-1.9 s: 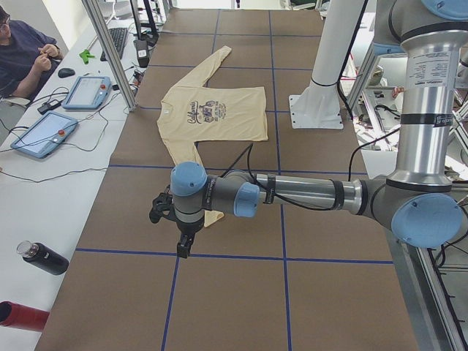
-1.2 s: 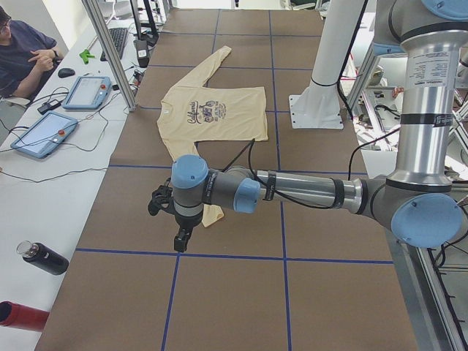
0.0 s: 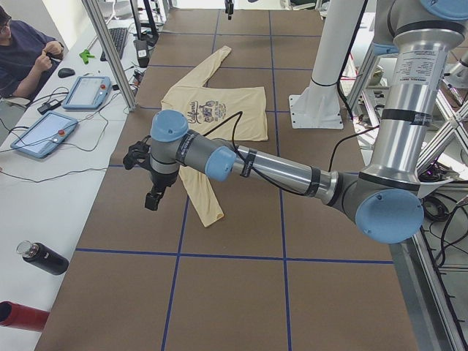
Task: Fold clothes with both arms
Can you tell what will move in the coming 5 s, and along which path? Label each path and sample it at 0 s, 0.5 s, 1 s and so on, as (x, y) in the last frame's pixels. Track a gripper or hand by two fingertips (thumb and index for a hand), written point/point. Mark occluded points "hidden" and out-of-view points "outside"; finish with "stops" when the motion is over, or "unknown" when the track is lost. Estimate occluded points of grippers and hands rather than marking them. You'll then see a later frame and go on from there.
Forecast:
hand on the left: (45, 52)/(50, 59) (41, 52)/(47, 57) (37, 53)/(44, 54) (35, 53)/(43, 52) (38, 51)/(45, 50) (40, 52)/(47, 54) (43, 54)/(49, 58) (44, 55)/(50, 60) (45, 55)/(51, 60) (45, 53)/(51, 58) (45, 51)/(51, 56)
robot's right gripper: (230, 22)/(227, 16) (231, 39)/(229, 33) (229, 45)/(227, 39) (227, 48)/(226, 43) (227, 50)/(226, 45) (227, 51)/(226, 46) (227, 50)/(226, 48) (225, 49)/(225, 48) (218, 47)/(218, 47) (204, 51)/(204, 51) (198, 70)/(198, 70)

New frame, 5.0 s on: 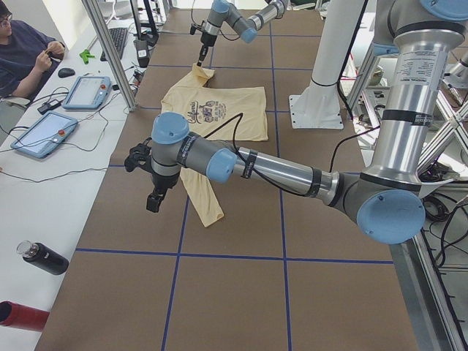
hand on the left: (45, 51)/(51, 56) (36, 55)/(42, 56) (38, 54)/(45, 54) (41, 52)/(48, 51) (45, 52)/(50, 51) (45, 56)/(52, 60) (45, 57)/(53, 61) (45, 55)/(52, 60) (45, 52)/(51, 58) (41, 52)/(48, 54) (38, 53)/(46, 53)
hand on the right: (50, 53)/(45, 50) (46, 55)/(41, 54) (46, 54)/(42, 51) (48, 52)/(45, 49) (49, 52)/(44, 49) (40, 58)/(33, 55) (39, 58)/(31, 56) (43, 56)/(37, 54) (48, 54)/(43, 51) stops
robot's left gripper: (155, 210)/(169, 189) (156, 211)/(169, 190) (156, 212)/(170, 190) (156, 211)/(170, 189) (156, 210)/(169, 189) (162, 195)/(178, 178) (186, 206)/(200, 189) (203, 219)/(215, 203) (209, 222)/(221, 208) (213, 219)/(222, 209) (215, 218)/(224, 208)
robot's right gripper: (198, 70)/(198, 70) (191, 86)/(191, 86) (192, 105)/(192, 104) (190, 116)/(193, 110) (187, 115)/(194, 106) (192, 101)/(198, 90) (206, 76)/(208, 66) (218, 53)/(217, 44) (224, 43)/(222, 35) stops

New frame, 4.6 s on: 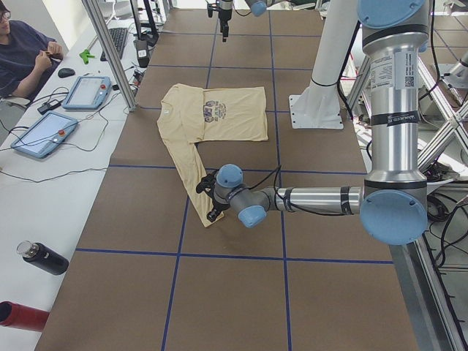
pale yellow long-sleeve shirt: (207, 127) (207, 127) (207, 127) (207, 127) (207, 126) (208, 122) (209, 119) (211, 115) stops
hand on the right: (50, 53)/(46, 50) (48, 53)/(44, 50) (46, 53)/(42, 50) (46, 52)/(42, 49) (45, 52)/(41, 48) (43, 52)/(38, 49) (42, 55)/(35, 52) (40, 58)/(33, 58) (46, 55)/(41, 52) (51, 53)/(47, 50) (51, 53)/(47, 50)
robot's left gripper: (213, 219)/(222, 209) (215, 218)/(224, 208) (217, 216)/(222, 210) (219, 214)/(221, 212) (214, 196)/(214, 196) (200, 151)/(200, 150) (198, 103)/(198, 102) (200, 78)/(200, 78) (205, 76)/(205, 72) (208, 80)/(210, 68) (221, 104)/(225, 91)
robot's right gripper: (225, 43)/(222, 34) (225, 43)/(223, 34) (225, 42)/(223, 34) (225, 42)/(223, 34) (225, 42)/(223, 34) (225, 42)/(223, 34) (225, 42)/(223, 34) (225, 42)/(223, 34) (224, 42)/(223, 34) (223, 43)/(222, 35) (231, 59)/(232, 51)

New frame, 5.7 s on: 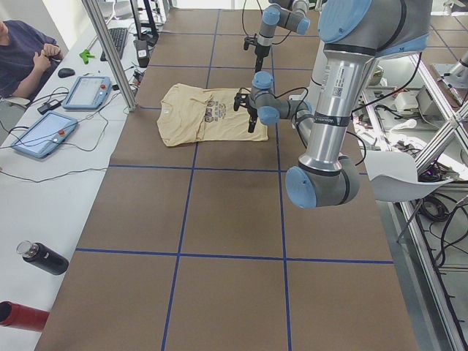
hand on the left: (36, 53)/(43, 51) (43, 51)/(48, 48) (44, 51)/(48, 48) (44, 52)/(47, 48) (45, 55)/(50, 55) (45, 57)/(53, 61) (45, 55)/(52, 59) (45, 54)/(52, 57) (45, 53)/(51, 55) (41, 54)/(48, 55) (37, 54)/(45, 54)
hand on the right: (46, 53)/(42, 50) (49, 49)/(46, 46) (49, 49)/(45, 46) (47, 48)/(43, 46) (42, 55)/(36, 53) (39, 60)/(31, 58) (43, 57)/(37, 55) (48, 54)/(43, 53) (51, 52)/(48, 51) (49, 52)/(45, 51) (47, 53)/(42, 52)
robot's left gripper: (250, 132)/(253, 117) (260, 141)/(260, 127) (262, 141)/(261, 132) (262, 140)/(262, 135) (264, 141)/(263, 135) (265, 139)/(265, 137) (267, 135)/(267, 134) stops
robot's right gripper: (256, 78)/(257, 70) (258, 79)/(258, 71) (258, 79)/(259, 71) (258, 79)/(259, 71) (258, 79)/(259, 71) (258, 80)/(259, 71) (258, 85)/(259, 76) (258, 87)/(258, 81) (260, 88)/(260, 84) stops

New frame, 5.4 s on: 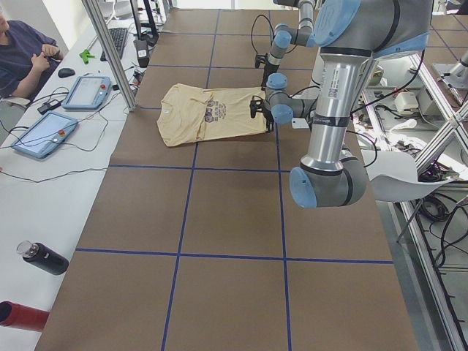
pale yellow long-sleeve shirt: (211, 113) (218, 110) (225, 107) (231, 105) (232, 107) (233, 109) (231, 110) (229, 110) (227, 111) stops
hand on the left: (34, 55)/(42, 54) (38, 53)/(45, 53) (41, 52)/(47, 51) (43, 52)/(49, 52) (44, 54)/(51, 56) (45, 57)/(52, 61) (46, 57)/(53, 61) (47, 56)/(54, 60) (46, 55)/(54, 58) (46, 54)/(54, 55) (45, 53)/(54, 53)
hand on the right: (45, 53)/(40, 52) (46, 51)/(42, 50) (48, 50)/(44, 48) (48, 50)/(44, 48) (44, 54)/(38, 53) (39, 59)/(31, 59) (43, 57)/(36, 57) (47, 55)/(42, 54) (50, 54)/(45, 53) (52, 53)/(48, 52) (53, 52)/(50, 50)
robot's left gripper: (267, 132)/(267, 132) (267, 132)/(267, 131) (270, 125)/(270, 125) (294, 104)/(294, 104) (294, 104)/(294, 104) (256, 113)/(256, 113) (237, 109)/(237, 109) (226, 117)/(226, 117) (212, 126)/(212, 126) (205, 130)/(205, 129) (203, 131)/(204, 129)
robot's right gripper: (263, 91)/(263, 87) (262, 89)/(262, 89) (267, 80)/(267, 80) (288, 57)/(288, 57) (282, 61)/(281, 61) (252, 65)/(252, 65) (239, 60)/(239, 60) (225, 71)/(225, 70) (214, 77)/(214, 77) (209, 78)/(209, 78) (206, 82)/(208, 78)

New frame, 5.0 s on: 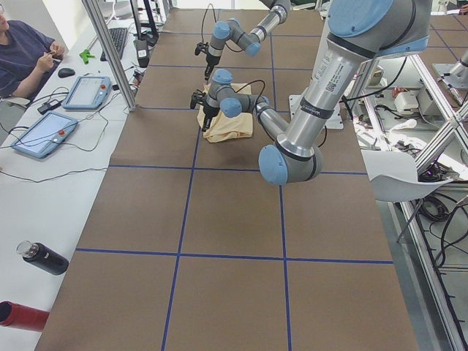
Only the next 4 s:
pale yellow long-sleeve shirt: (225, 112) (225, 112) (225, 112) (225, 112) (225, 112) (225, 112) (221, 115) (215, 120) (210, 124)
hand on the right: (53, 52)/(50, 50) (51, 52)/(47, 50) (49, 52)/(45, 50) (47, 52)/(43, 50) (48, 51)/(44, 49) (49, 50)/(45, 49) (48, 51)/(43, 50) (45, 52)/(40, 52) (43, 53)/(37, 53)
robot's left gripper: (203, 131)/(204, 129) (212, 131)/(216, 119) (238, 131)/(241, 117) (247, 134)/(249, 121) (248, 137)/(250, 126) (249, 135)/(250, 131) (246, 134)/(246, 134) (220, 147)/(220, 147) (176, 152)/(176, 152)
robot's right gripper: (206, 82)/(208, 78) (206, 77)/(209, 68) (212, 62)/(212, 54) stops

